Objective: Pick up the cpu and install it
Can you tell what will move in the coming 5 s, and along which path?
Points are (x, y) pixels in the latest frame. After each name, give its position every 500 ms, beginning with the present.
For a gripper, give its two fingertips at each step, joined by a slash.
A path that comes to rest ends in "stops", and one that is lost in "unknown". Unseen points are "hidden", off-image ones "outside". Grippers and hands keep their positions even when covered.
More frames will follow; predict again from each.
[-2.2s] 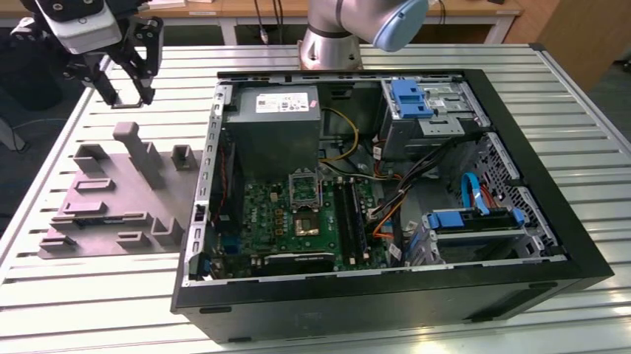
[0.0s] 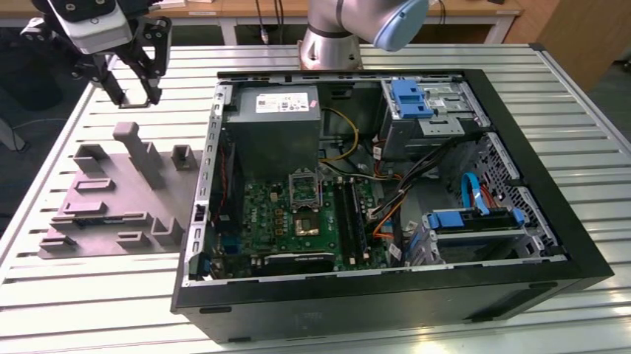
square silver CPU: (135, 98) (137, 98) (139, 98) (140, 98) (142, 98) (143, 98) (145, 98) (146, 98) stops
gripper: (156, 107)/(125, 109) (157, 107)/(126, 109) (159, 107)/(128, 109) (160, 107)/(129, 109) (162, 107)/(131, 109) (163, 107)/(132, 109) (165, 107)/(134, 109) (166, 107)/(135, 109) stops

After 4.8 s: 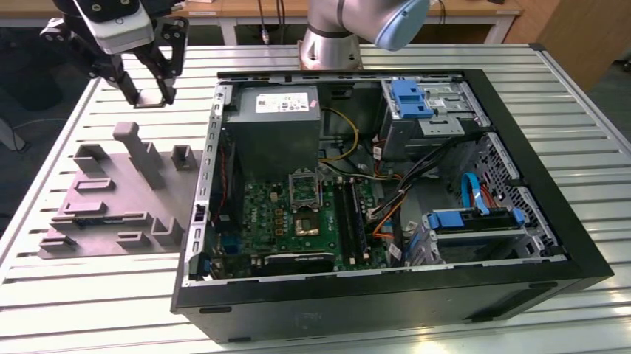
square silver CPU: (150, 98) (151, 98) (153, 98) (155, 98) (156, 98) (157, 98) (159, 98) (161, 98) stops
gripper: (170, 107)/(139, 109) (172, 107)/(141, 109) (173, 107)/(143, 109) (175, 107)/(144, 108) (176, 106)/(146, 108) (178, 106)/(147, 108) (179, 106)/(149, 108) (181, 106)/(150, 108) stops

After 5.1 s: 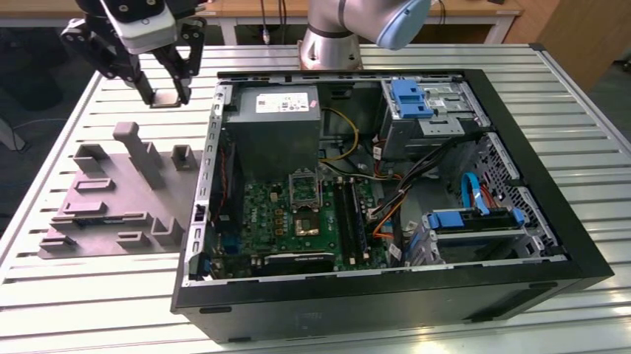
square silver CPU: (166, 98) (167, 98) (168, 98) (170, 98) (172, 98) (174, 98) (175, 98) (177, 98) stops
gripper: (186, 106)/(155, 108) (187, 106)/(157, 108) (189, 106)/(158, 108) (190, 106)/(160, 108) (192, 106)/(161, 108) (193, 106)/(163, 108) (195, 106)/(164, 108) (196, 106)/(166, 108) stops

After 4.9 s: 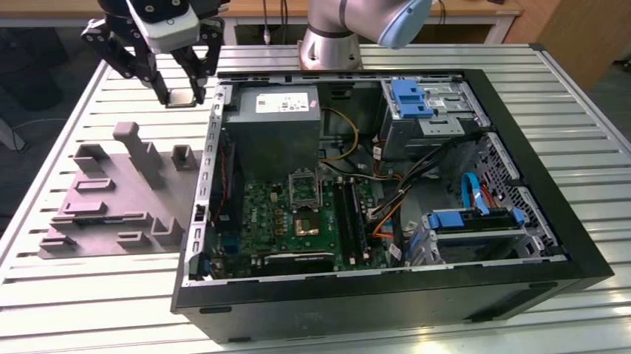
square silver CPU: (181, 97) (183, 97) (184, 97) (186, 97) (187, 97) (189, 97) (190, 97) (192, 97) (193, 97) (195, 97) (200, 97)
gripper: (201, 106)/(170, 107) (202, 105)/(172, 107) (204, 105)/(173, 107) (205, 105)/(175, 107) (207, 105)/(176, 107) (208, 105)/(178, 107) (210, 105)/(179, 107) (211, 105)/(181, 107) (213, 105)/(182, 107) (216, 105)/(185, 107) (220, 105)/(190, 107)

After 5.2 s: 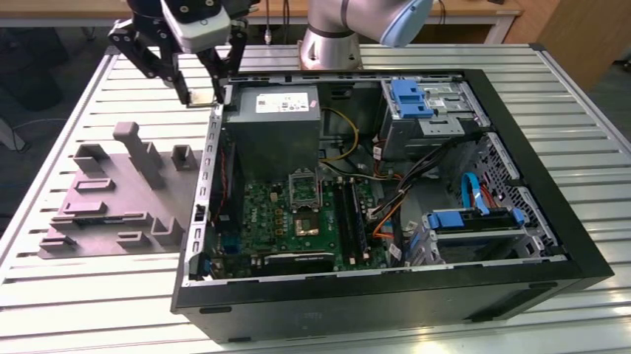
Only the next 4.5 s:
square silver CPU: (202, 97) (203, 97) (204, 97) (206, 97) (207, 97) (209, 97) (210, 97) (212, 97) stops
gripper: (221, 105)/(191, 107) (223, 105)/(192, 107) (224, 105)/(194, 107) (225, 105)/(195, 106) (227, 105)/(197, 106) (228, 105)/(198, 106) (230, 104)/(200, 106) stops

